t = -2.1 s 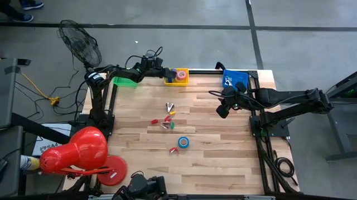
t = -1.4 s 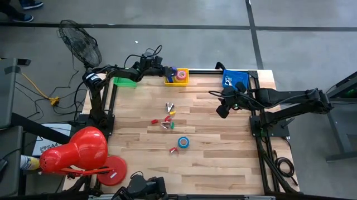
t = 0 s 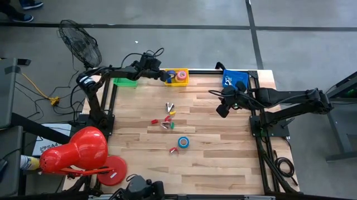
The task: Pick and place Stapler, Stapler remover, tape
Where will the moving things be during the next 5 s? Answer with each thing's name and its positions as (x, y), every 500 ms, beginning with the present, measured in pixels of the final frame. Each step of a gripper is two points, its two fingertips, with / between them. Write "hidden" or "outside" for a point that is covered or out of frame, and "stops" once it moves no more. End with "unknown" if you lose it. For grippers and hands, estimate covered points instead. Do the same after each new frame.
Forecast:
light blue tape roll: (184, 142) (184, 142) (184, 142) (184, 142) (184, 142) (184, 142) (184, 142) (184, 142) (184, 142) (185, 141) (185, 135)
robot's left gripper: (166, 75)/(171, 76) (166, 72)/(170, 76) (168, 84)/(170, 90) (169, 95)/(170, 103) (159, 100)/(160, 108) (151, 108)/(153, 116) stops
robot's right gripper: (219, 98)/(221, 95) (219, 97)/(221, 95) (217, 98)/(219, 96) (204, 110)/(206, 108) (192, 127)/(193, 123) (186, 141)/(186, 133) (184, 141)/(185, 133) (184, 141)/(185, 135) (185, 140)/(186, 136) (186, 138)/(186, 138) (186, 135)/(186, 135)

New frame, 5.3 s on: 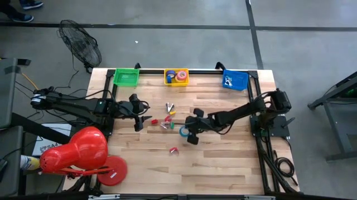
light blue tape roll: (185, 131) (186, 102) (184, 79) (177, 73) (176, 75) (174, 77) (174, 77) (174, 78) (175, 79) hidden hidden
robot's left gripper: (150, 108)/(152, 116) (149, 105)/(152, 114) (148, 102)/(152, 109) (147, 100)/(151, 107) (146, 100)/(151, 106) (146, 100)/(151, 106) (146, 100)/(151, 106) (146, 100)/(151, 106) (146, 100)/(151, 106) (147, 103)/(151, 110) (147, 104)/(151, 111)
robot's right gripper: (185, 127)/(185, 127) (185, 96)/(185, 96) (187, 74)/(187, 74) (179, 69)/(179, 69) (179, 73)/(179, 72) (178, 73)/(178, 73) (177, 74)/(177, 74) (176, 75)/(177, 73) (175, 71)/(177, 67) (177, 85)/(176, 81) (175, 95)/(173, 90)

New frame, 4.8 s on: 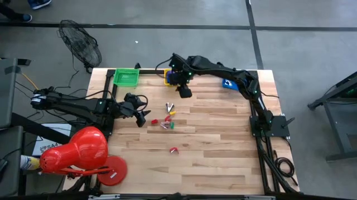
robot's right gripper: (176, 91)/(174, 86) (172, 97)/(169, 92) (174, 104)/(171, 100) (175, 107)/(171, 104) (173, 108)/(169, 105) (173, 108)/(170, 105) (175, 109)/(172, 106) (178, 107)/(178, 107) (187, 104)/(187, 103) (206, 94)/(206, 93) (220, 82)/(220, 82)

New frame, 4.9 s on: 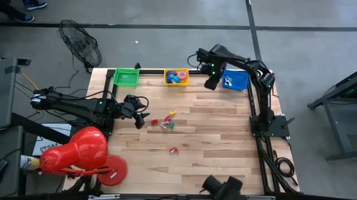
robot's left gripper: (146, 106)/(149, 113) (146, 106)/(150, 113) (146, 106)/(150, 113) (146, 106)/(150, 113) (146, 107)/(150, 114) (146, 107)/(150, 114) (146, 106)/(150, 113) (146, 106)/(150, 113) (146, 107)/(149, 115) (154, 116)/(154, 125) (161, 123)/(159, 131)
robot's right gripper: (217, 85)/(217, 84) (228, 79)/(229, 78) (230, 78)/(230, 77) (230, 77)/(231, 77) (239, 92)/(240, 91) (238, 84)/(239, 83) (235, 82)/(240, 80) (233, 76)/(238, 73) (226, 73)/(230, 69) (219, 81)/(223, 76) (216, 87)/(219, 82)

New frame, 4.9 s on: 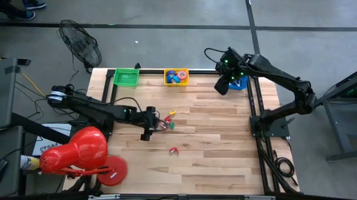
maroon staple remover: (165, 125) (165, 125) (165, 125) (165, 125) (165, 126) (174, 119) (187, 106) (191, 100) stops
robot's left gripper: (160, 122)/(158, 130) (162, 119)/(161, 127) (163, 120)/(161, 128) (165, 121)/(162, 128) (164, 125)/(163, 127) (175, 121)/(174, 124) (187, 105)/(187, 108) (189, 98)/(189, 101) stops
robot's right gripper: (216, 86)/(220, 81) (215, 88)/(218, 83) (215, 88)/(218, 83) (215, 88)/(218, 83) (215, 89)/(218, 83) (210, 94)/(212, 87) (200, 101)/(200, 94) (197, 103)/(197, 95) (194, 105)/(193, 96) (193, 102)/(193, 98) (193, 102)/(193, 99)

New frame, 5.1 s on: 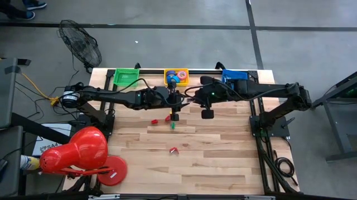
maroon staple remover: (191, 99) hidden hidden hidden (233, 81) (232, 81) (232, 82) hidden (232, 82) stops
robot's left gripper: (189, 97)/(189, 102) (186, 96)/(187, 102) (186, 96)/(187, 102) (184, 98)/(185, 103) (180, 100)/(181, 106) (167, 102)/(168, 108) (154, 108)/(155, 114) (153, 117)/(153, 122) (153, 120)/(153, 125) stops
robot's right gripper: (194, 101)/(194, 99) (211, 86)/(212, 84) (229, 77)/(230, 76) (233, 77)/(235, 76) (233, 76)/(238, 74) (228, 77)/(234, 75) (224, 76)/(230, 73) (221, 83)/(225, 79) (222, 100)/(223, 94) (220, 107)/(220, 101) (222, 110)/(221, 105)

